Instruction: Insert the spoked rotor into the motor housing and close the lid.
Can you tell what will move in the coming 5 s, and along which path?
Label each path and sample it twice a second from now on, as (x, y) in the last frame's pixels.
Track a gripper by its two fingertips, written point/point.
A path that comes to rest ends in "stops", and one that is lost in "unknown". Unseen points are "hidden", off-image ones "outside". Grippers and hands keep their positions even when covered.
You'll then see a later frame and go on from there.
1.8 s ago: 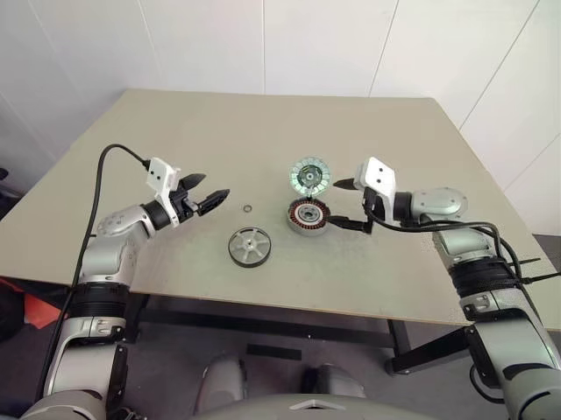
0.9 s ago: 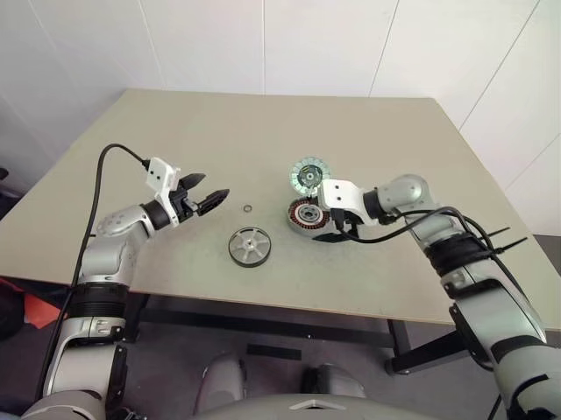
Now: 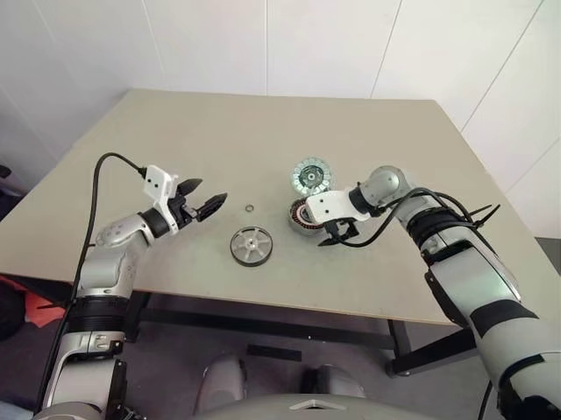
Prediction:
left gripper: (202, 179)/(227, 193) (204, 183)/(229, 197) (199, 184)/(224, 198) (190, 191)/(214, 205) (195, 187)/(220, 200) (209, 173)/(235, 185) (224, 188)/(248, 201) (233, 199)/(254, 215) (239, 199)/(261, 215) (241, 199)/(261, 214) (240, 203)/(256, 215)
right gripper: (317, 245)/(316, 208) (305, 230)/(302, 194) (264, 200)/(271, 168) (241, 201)/(255, 173) (245, 187)/(261, 160) (249, 146)/(270, 118) (261, 134)/(285, 105) (269, 132)/(294, 105) (268, 132)/(294, 106) (270, 131)/(296, 104) (271, 129)/(297, 103)

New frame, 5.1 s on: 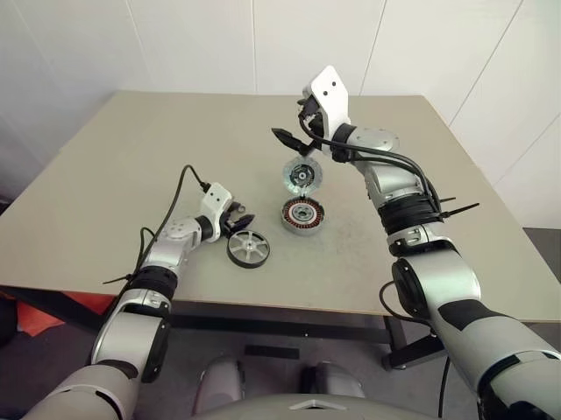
spoked rotor: (248, 249) (246, 254) (251, 250) (251, 250) (251, 250) (252, 250) (255, 250) (257, 249) (259, 249) stops
motor housing with copper coils: (302, 216) (302, 216) (303, 216) (303, 216) (304, 216) (306, 216) (308, 217) (311, 217) (313, 217) stops
round lid with circuit board: (302, 176) (302, 176) (303, 176) (303, 176) (304, 176) (306, 175) (310, 175) (313, 176) (316, 176) stops
left gripper: (240, 204)/(255, 215) (244, 207)/(251, 213) (242, 205)/(249, 209) (241, 203)/(247, 207) (239, 196)/(245, 199) (290, 168)/(295, 172) (306, 185)/(312, 191) (310, 198)/(316, 204) (313, 205)/(318, 212) stops
right gripper: (271, 129)/(297, 102) (272, 127)/(298, 100) (272, 127)/(298, 100) (273, 126)/(299, 100) (273, 126)/(299, 100) (276, 113)/(304, 84) (286, 112)/(317, 85) (290, 113)/(321, 87) (298, 118)/(330, 91) (338, 179)/(361, 154) (349, 198)/(366, 166)

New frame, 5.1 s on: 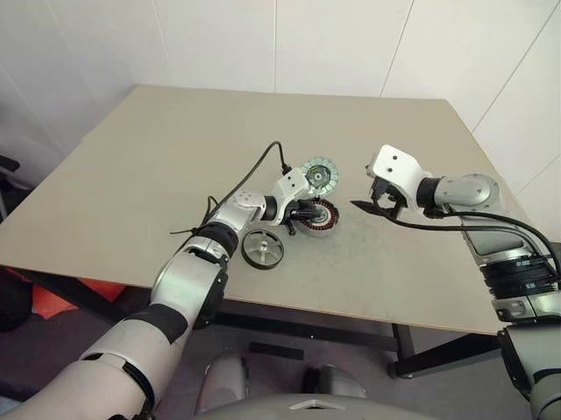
left gripper: (316, 207)/(321, 213) (319, 207)/(324, 215) (314, 198)/(323, 210) (300, 180)/(313, 197) (255, 177)/(269, 188) (253, 176)/(267, 186) (252, 180)/(267, 190) stops
right gripper: (351, 201)/(367, 169) (344, 199)/(362, 166) (340, 197)/(358, 164) (335, 196)/(352, 164) (319, 204)/(325, 190) (314, 213)/(317, 207) (315, 213)/(317, 208) (312, 213)/(315, 209) (312, 214)/(315, 210) (314, 211)/(316, 208) (314, 205)/(316, 202)

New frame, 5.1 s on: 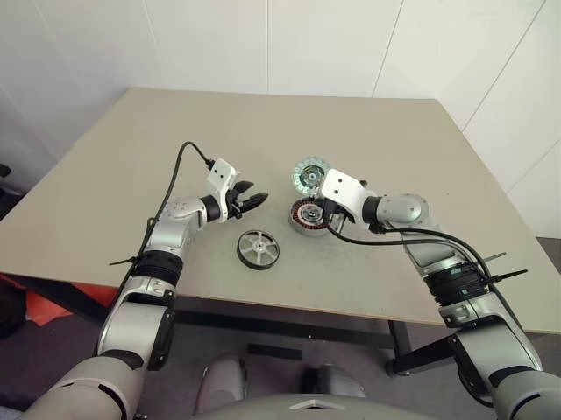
left gripper: (254, 184)/(268, 194) (253, 184)/(267, 195) (252, 185)/(266, 196) (251, 186)/(265, 196) (250, 186)/(264, 197) (246, 187)/(261, 198) (239, 191)/(253, 202) (239, 196)/(253, 206) (240, 212)/(251, 219) (231, 222)/(236, 224) (246, 238)/(252, 241)
right gripper: (314, 204)/(316, 200) (311, 210)/(313, 206) (309, 213)/(310, 210) (312, 209)/(314, 206) (308, 206)/(310, 203) (304, 213)/(306, 210) (316, 237)/(319, 235) (300, 238)/(302, 235) (303, 198)/(305, 196) (294, 194)/(296, 193) (295, 191)/(297, 190)

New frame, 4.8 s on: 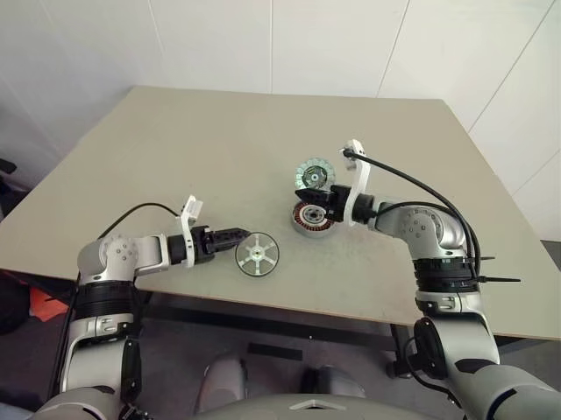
spoked rotor: (257, 255) (258, 254) (260, 251) (265, 240) (286, 226) (308, 212) (316, 213) (316, 213) (316, 215) (314, 215) (311, 215)
left gripper: (245, 231)/(252, 234) (248, 249)/(253, 252) (257, 245)/(262, 248) (261, 233)/(265, 235) (281, 218)/(285, 220) (302, 203)/(305, 206) (312, 204)/(315, 207) (306, 200)/(310, 203) (280, 188)/(285, 190) (244, 168)/(248, 169) (243, 172)/(247, 173)
right gripper: (295, 192)/(297, 191) (295, 190)/(297, 188) (295, 184)/(298, 182) (304, 177)/(307, 174) (323, 168)/(324, 164) (341, 158)/(341, 154) (345, 156)/(345, 152) (343, 155)/(343, 151) (337, 157)/(337, 152) (320, 199)/(323, 196) (312, 205)/(315, 201)

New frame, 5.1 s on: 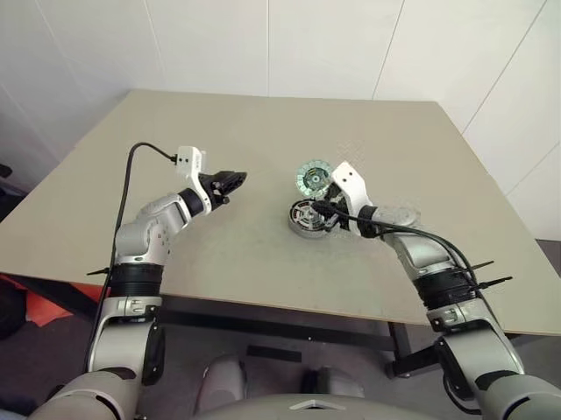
spoked rotor: (310, 215) (309, 214) (304, 213) (302, 214) (300, 214) (297, 200) (292, 200) (273, 200) (268, 209) (262, 210) (261, 210)
motor housing with copper coils: (310, 219) (309, 218) (304, 216) (302, 216) (300, 217) (295, 202) (289, 201) (271, 202) (267, 212) (262, 213) (261, 213)
round lid with circuit board: (316, 178) (315, 177) (310, 176) (305, 175) (295, 174) (315, 180) (326, 202) (312, 207) (307, 209) (303, 200) (302, 198)
left gripper: (243, 173)/(247, 174) (237, 162)/(251, 167) (234, 173)/(248, 180) (234, 172)/(248, 179) (233, 172)/(247, 179) (231, 182)/(245, 189) (228, 189)/(242, 196) (222, 190)/(237, 197) (218, 189)/(233, 196) (220, 188)/(235, 195) (202, 184)/(217, 189)
right gripper: (310, 206)/(314, 202) (327, 234)/(327, 203) (314, 235)/(312, 201) (308, 235)/(306, 200) (308, 233)/(303, 200) (293, 213)/(295, 185) (277, 204)/(284, 183) (256, 201)/(263, 182) (249, 190)/(254, 175) (242, 145)/(246, 139) (324, 167)/(329, 164)

